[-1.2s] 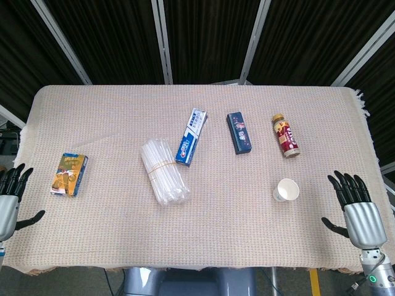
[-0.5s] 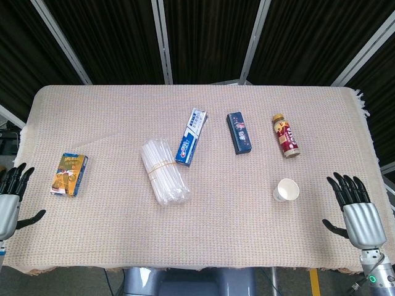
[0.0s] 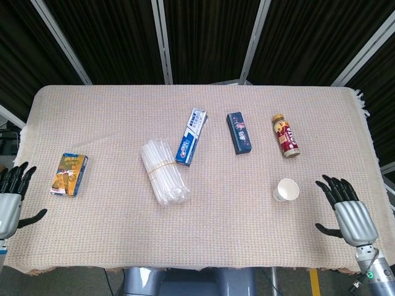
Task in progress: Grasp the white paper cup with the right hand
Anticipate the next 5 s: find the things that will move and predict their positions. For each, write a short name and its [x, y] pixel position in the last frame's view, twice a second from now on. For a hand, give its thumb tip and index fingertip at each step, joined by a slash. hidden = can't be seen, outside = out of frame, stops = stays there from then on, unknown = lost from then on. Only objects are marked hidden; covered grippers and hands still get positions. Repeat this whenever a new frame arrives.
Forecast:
white paper cup: [286, 190] [286, 190] [286, 190] [286, 191] [282, 190] [282, 186] [283, 180] [293, 175] stops
right robot hand: [316, 224]/[315, 181] [297, 218]/[289, 179] [290, 206]/[284, 175] [288, 204]/[284, 179] [281, 199]/[280, 184] [284, 193]/[284, 178] [290, 187]/[290, 169] [299, 188]/[299, 152] [291, 188]/[288, 163] [289, 184]/[286, 162] [288, 183]/[286, 168]

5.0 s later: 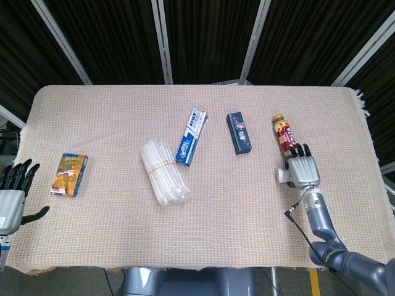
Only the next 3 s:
white paper cup: [291, 175] [272, 170] [276, 172] [280, 175] [288, 179] [292, 181] [292, 181]
right robot hand: [288, 183]/[286, 168] [266, 176]/[273, 162] [272, 177]/[280, 162] [276, 180]/[285, 165] [287, 184]/[297, 168] [292, 188]/[306, 159] [303, 181]/[315, 140]

